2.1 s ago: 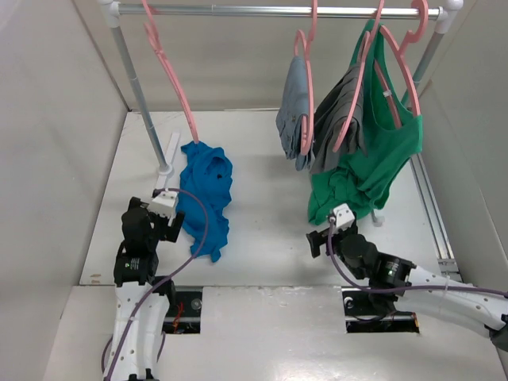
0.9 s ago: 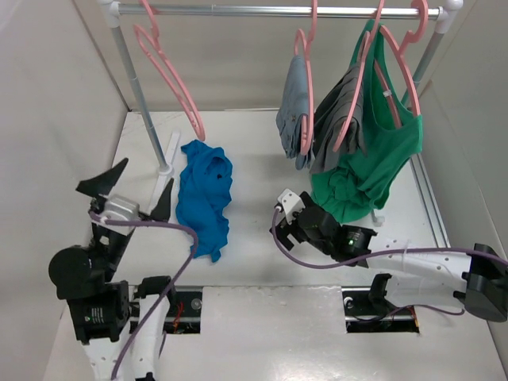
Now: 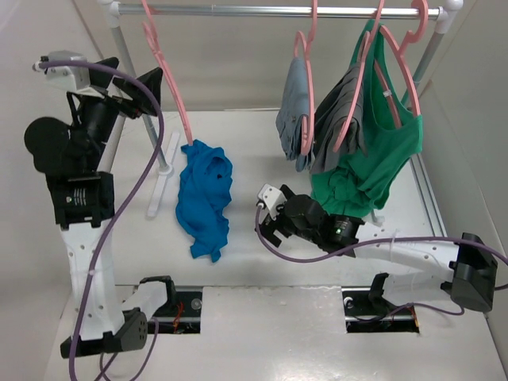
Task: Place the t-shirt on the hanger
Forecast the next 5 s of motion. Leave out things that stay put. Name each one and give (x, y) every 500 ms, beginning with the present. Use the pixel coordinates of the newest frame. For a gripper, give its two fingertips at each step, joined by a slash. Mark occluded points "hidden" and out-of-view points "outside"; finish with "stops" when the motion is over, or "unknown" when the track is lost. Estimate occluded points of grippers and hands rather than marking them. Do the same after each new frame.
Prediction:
pink plastic hanger: (167, 73) (166, 71) (165, 69) (172, 66) (173, 64) (169, 63) (167, 90) (175, 136) (179, 146) (187, 147) (186, 151)
robot's left gripper: (117, 57)/(160, 66) (134, 59)/(172, 68) (145, 75)/(181, 86) (157, 86)/(160, 87) (159, 85)/(162, 86) (151, 81)/(153, 82) (148, 121)/(151, 123) (156, 178)/(159, 179) (161, 177)/(163, 178) (166, 179)/(169, 180) (171, 178)/(173, 180)
robot's right gripper: (262, 229)/(278, 203) (260, 231)/(275, 205) (260, 233)/(274, 207) (259, 233)/(274, 207) (260, 233)/(274, 207) (258, 231)/(272, 205) (256, 223)/(272, 196) (227, 199)/(246, 169) (177, 172)/(201, 155) (163, 160)/(187, 152) (164, 161)/(185, 158)

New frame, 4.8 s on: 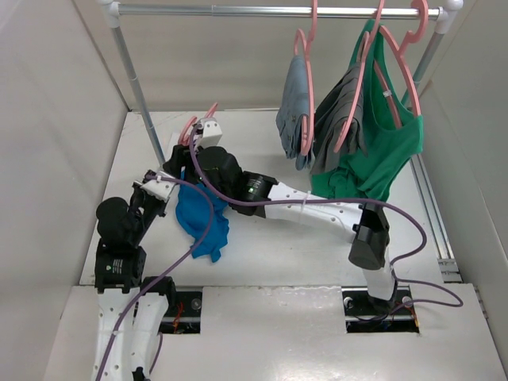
pink plastic hanger: (188, 146) (181, 159) (186, 168) (207, 168) (233, 176) (256, 179) (263, 178) (274, 187) (279, 189) (281, 189) (284, 203)
blue t-shirt: (205, 198) (205, 198) (205, 198) (205, 198) (205, 198) (205, 201) (206, 220) (207, 232) (207, 236) (207, 237) (208, 231)
robot's left gripper: (166, 176)/(168, 177) (171, 186)/(173, 188) (175, 184)/(197, 210) (170, 179)/(194, 196) (177, 182)/(197, 192) (197, 188)/(211, 205) (207, 227)/(207, 229) (215, 200)/(222, 221) (225, 194)/(231, 205) (223, 198)/(227, 207) (226, 182)/(226, 183)
robot's right gripper: (165, 164)/(187, 159) (172, 170)/(179, 169) (186, 175)/(188, 175) (214, 174)/(216, 173) (242, 182)/(243, 181) (260, 180)/(262, 179) (269, 180)/(270, 179) (279, 190)/(281, 188) (285, 190)/(286, 189) (286, 192)/(288, 191) (286, 202)/(288, 201)

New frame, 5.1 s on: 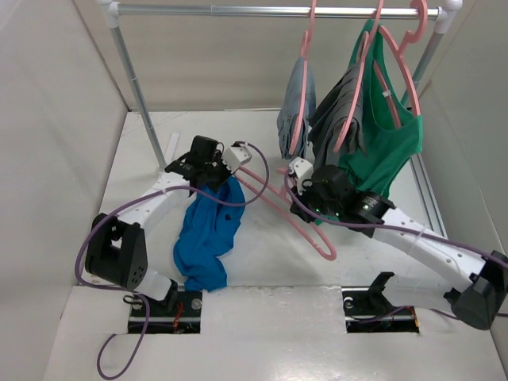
pink plastic hanger: (285, 208) (286, 228) (273, 227) (262, 211) (249, 185) (247, 177) (251, 176) (255, 189) (257, 200) (253, 202) (253, 203)
blue t-shirt: (208, 229) (207, 228) (208, 228) (208, 225) (214, 212) (218, 206) (223, 199) (223, 205) (222, 213) stops
robot's left gripper: (225, 181)/(226, 182) (223, 179)/(224, 180) (225, 181)/(226, 182) (221, 179)/(222, 180) (227, 160)/(229, 161) (221, 163)/(222, 164) (222, 171)/(235, 190) (198, 130)/(218, 159) (214, 142)/(219, 177) (233, 178)/(227, 213) (236, 183)/(235, 196)
robot's right gripper: (290, 209)/(292, 208) (296, 231)/(297, 229) (280, 230)/(281, 229) (272, 211)/(273, 210) (254, 185)/(255, 184) (256, 183)/(258, 182) (262, 177)/(263, 176) (263, 191)/(264, 189) (263, 201)/(264, 199) (260, 203)/(261, 201) (259, 203)/(260, 201)

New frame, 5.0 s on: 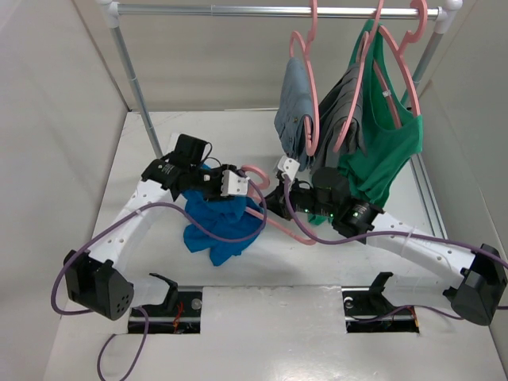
pink plastic hanger: (253, 203) (241, 202) (216, 197) (205, 181) (205, 178) (205, 177) (209, 198) (215, 209) (219, 211) (223, 205) (225, 212)
blue t-shirt: (221, 216) (219, 216) (211, 219) (206, 215) (206, 214) (207, 214) (217, 217) (226, 217) (233, 215) (235, 211) (241, 214)
robot's left gripper: (236, 185)/(235, 195) (223, 197)/(222, 200) (196, 205)/(197, 207) (191, 193)/(193, 195) (192, 192)/(194, 193) (194, 189)/(196, 190) (187, 210)/(188, 212) (184, 218)/(184, 220) (180, 217)/(181, 219) (195, 208)/(195, 210) (197, 213)/(197, 215)
robot's right gripper: (259, 203)/(260, 202) (253, 203)/(261, 188) (258, 196)/(274, 183) (232, 199)/(241, 194) (223, 204)/(235, 202) (232, 204)/(234, 204) (267, 204)/(267, 204) (286, 204)/(286, 204) (273, 204)/(273, 204) (250, 220)/(257, 206) (271, 226)/(280, 207)

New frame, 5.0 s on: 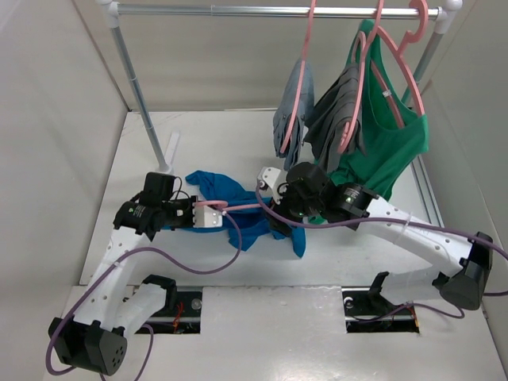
pink plastic hanger: (225, 211) (227, 216) (228, 218) (228, 216) (241, 217) (255, 213) (259, 213) (269, 205) (265, 193) (274, 198) (272, 207)
blue t-shirt: (240, 214) (242, 216) (244, 218) (244, 219) (259, 229) (263, 229) (272, 234) (286, 236) (281, 226) (280, 226) (290, 236)
robot's left gripper: (196, 212)/(196, 215) (200, 219)/(200, 222) (203, 221)/(203, 224) (203, 218)/(203, 220) (201, 209)/(201, 215) (194, 196)/(195, 205) (195, 192)/(196, 207) (190, 170)/(194, 196) (189, 171)/(190, 173) (184, 163)/(186, 166) (177, 153)/(189, 181)
robot's right gripper: (270, 226)/(279, 207) (279, 223)/(286, 205) (245, 224)/(247, 213) (243, 220)/(243, 219) (259, 219)/(259, 218) (274, 218)/(274, 217) (279, 220)/(279, 219) (288, 210)/(289, 209) (283, 196)/(283, 194) (296, 209)/(296, 207) (298, 223)/(298, 221)

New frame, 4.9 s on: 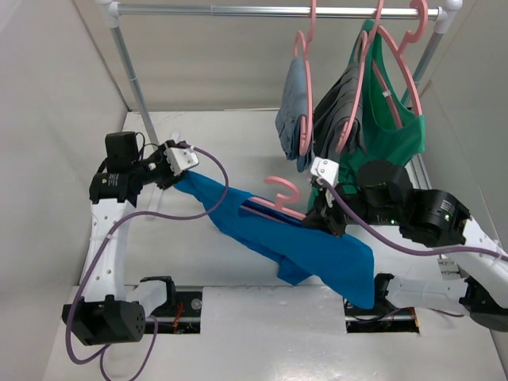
pink plastic hanger: (276, 208) (258, 200) (249, 172) (234, 139) (225, 110) (213, 117) (202, 127) (201, 130) (199, 134) (207, 134) (203, 133)
blue t-shirt: (291, 237) (283, 233) (266, 214) (244, 183) (224, 151) (217, 159) (211, 170) (210, 171) (208, 173) (213, 168) (208, 168)
robot's left gripper: (180, 158)/(186, 171) (162, 138)/(187, 166) (131, 135)/(169, 145) (145, 137)/(181, 153) (184, 162)/(207, 195) (186, 162)/(209, 188) (186, 167)/(209, 189) (187, 161)/(208, 187) (190, 163)/(210, 190) (193, 171)/(197, 174) (190, 175)/(192, 177)
robot's right gripper: (302, 221)/(302, 220) (285, 215)/(285, 213) (270, 192)/(271, 191) (257, 148)/(258, 147) (236, 122)/(238, 122) (207, 141)/(209, 141) (199, 139)/(200, 139) (199, 140)/(200, 140) (194, 144)/(196, 144) (196, 141)/(197, 141) (190, 143)/(192, 143)

